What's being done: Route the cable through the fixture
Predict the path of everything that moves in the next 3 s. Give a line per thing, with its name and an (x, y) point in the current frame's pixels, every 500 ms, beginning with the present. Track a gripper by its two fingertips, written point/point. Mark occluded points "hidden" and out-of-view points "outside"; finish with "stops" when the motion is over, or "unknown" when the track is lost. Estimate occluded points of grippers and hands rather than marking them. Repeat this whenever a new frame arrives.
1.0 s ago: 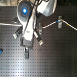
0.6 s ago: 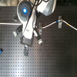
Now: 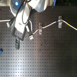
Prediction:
robot's right gripper: (28, 21)/(28, 20) (27, 23)/(27, 22) (24, 22)/(25, 21) (24, 22)/(24, 21) (24, 22)/(24, 22) (23, 24)/(23, 23) (24, 28)/(24, 27)

